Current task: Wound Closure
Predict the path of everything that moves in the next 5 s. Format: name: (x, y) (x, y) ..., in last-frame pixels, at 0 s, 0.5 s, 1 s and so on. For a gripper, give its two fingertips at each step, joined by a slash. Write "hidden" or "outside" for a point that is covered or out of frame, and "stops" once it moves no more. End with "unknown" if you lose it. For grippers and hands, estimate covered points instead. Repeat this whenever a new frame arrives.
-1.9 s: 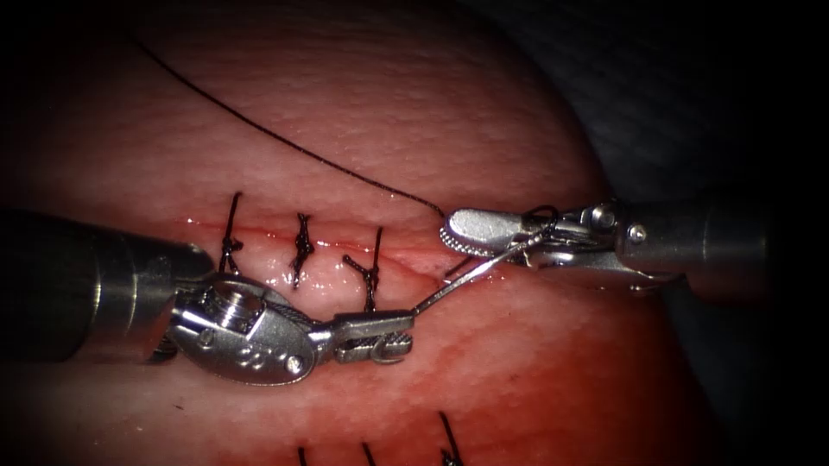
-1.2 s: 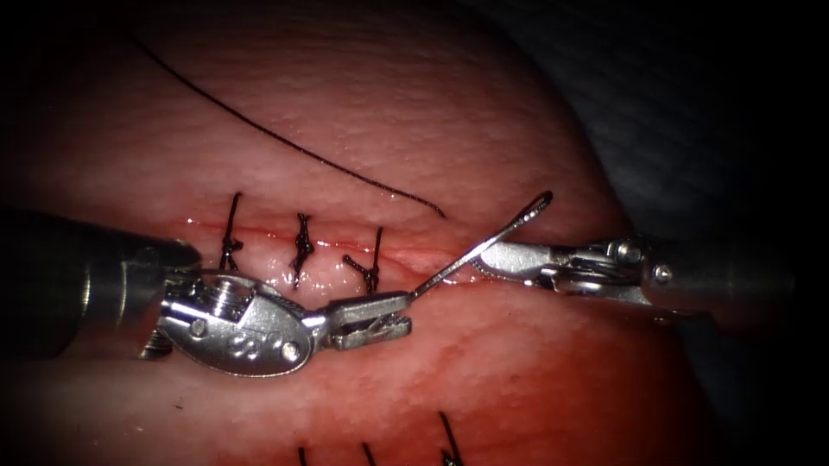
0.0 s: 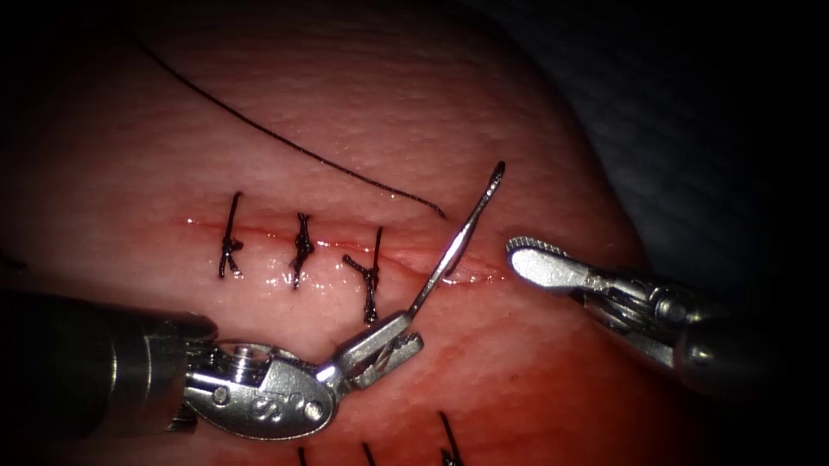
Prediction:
curved metal suture needle: (452, 254) (460, 270) (467, 284) (467, 284) (465, 282) (475, 279) (508, 295) (539, 301) (561, 291) stops
black suture thread: (332, 163) (336, 165) (339, 166) (339, 166) (337, 166) (341, 166) (354, 169) (369, 171) (383, 172) stops
left gripper: (408, 317)/(420, 342) (424, 330)/(436, 355) (437, 341)/(450, 366) (437, 343)/(450, 368) (435, 344)/(448, 369) (411, 302)/(446, 388) (417, 285)/(436, 394) (432, 276)/(430, 349) (434, 248)/(431, 281) (438, 246)/(434, 261) (436, 264)/(432, 278)
right gripper: (512, 260)/(508, 245) (478, 255)/(483, 237) (449, 251)/(461, 232) (441, 249)/(451, 236) (435, 252)/(444, 240) (454, 237)/(462, 227) (495, 239)/(500, 225) (529, 238)/(532, 219) (555, 222)/(557, 199) (563, 218)/(564, 193) (562, 220)/(564, 192)

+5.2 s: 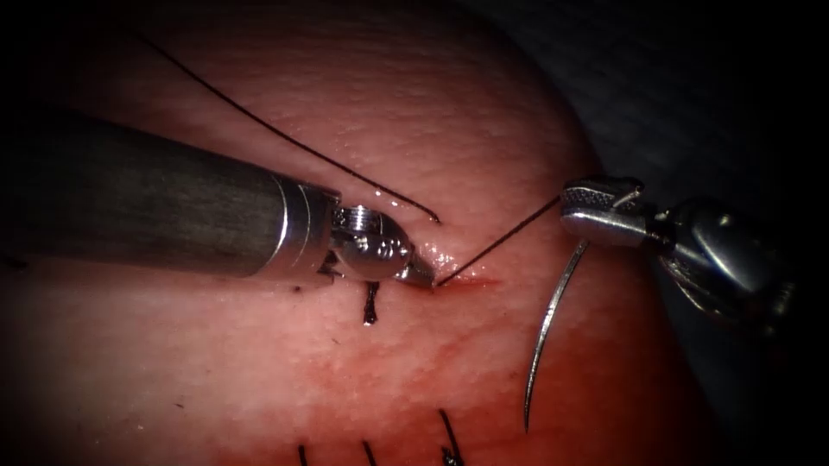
curved metal suture needle: (565, 290) (552, 281) (539, 272) (528, 244) (517, 208) (484, 201) (454, 223) (435, 259) (427, 284) (435, 277) (448, 256)
black suture thread: (386, 177) (378, 174) (371, 171) (365, 164) (359, 159) (347, 158) (335, 158) (326, 164) (322, 173) (328, 170) (337, 163)
left gripper: (434, 272)/(430, 285) (429, 274)/(423, 290) (423, 276)/(416, 294) (418, 275)/(410, 294) (415, 274)/(406, 293) (414, 274)/(405, 294) (413, 274)/(404, 294) (410, 272)/(401, 293) (411, 269)/(399, 295) (416, 281)/(404, 311) (417, 313)/(414, 335)
right gripper: (562, 220)/(565, 190) (551, 211)/(554, 184) (539, 203)/(543, 177) (533, 179)/(540, 153) (521, 154)/(532, 126) (488, 158)/(501, 130) (457, 187)/(468, 162) (433, 229)/(443, 207) (422, 259)/(432, 239) (430, 252)/(442, 232) (444, 232)/(457, 210)

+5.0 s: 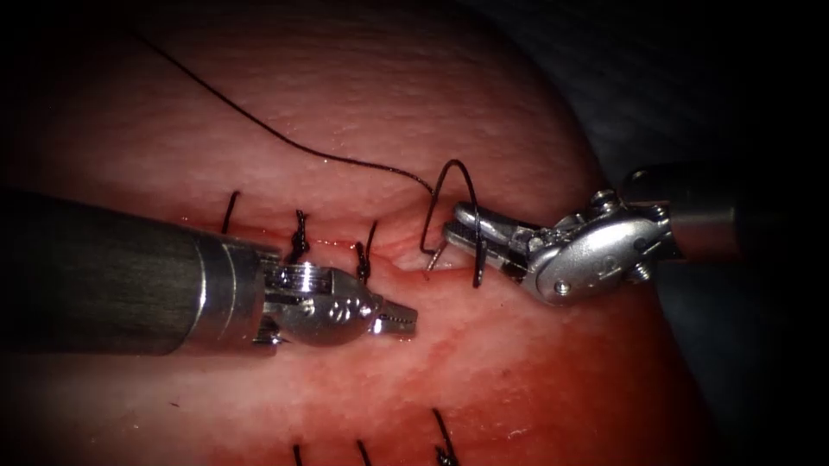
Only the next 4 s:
curved metal suture needle: (448, 256) (453, 243) (447, 233) (447, 225) (447, 217) (446, 210) (442, 204) (437, 202) (431, 200)
black suture thread: (337, 163) (342, 160) (337, 155) (337, 154) (336, 153) (332, 152) (328, 151) stops
left gripper: (417, 313)/(414, 335) (424, 344)/(420, 365) (418, 357)/(414, 378) (420, 358)/(417, 377) (421, 359)/(418, 376) (418, 360)/(416, 377) (414, 362)/(411, 380) stops
right gripper: (444, 232)/(457, 210) (444, 219)/(452, 195) (430, 194)/(435, 167) (428, 178)/(433, 152) (427, 167)/(430, 143) (426, 158)/(427, 136) (422, 148)/(422, 130) (416, 149)/(415, 132) (409, 150)/(408, 133)

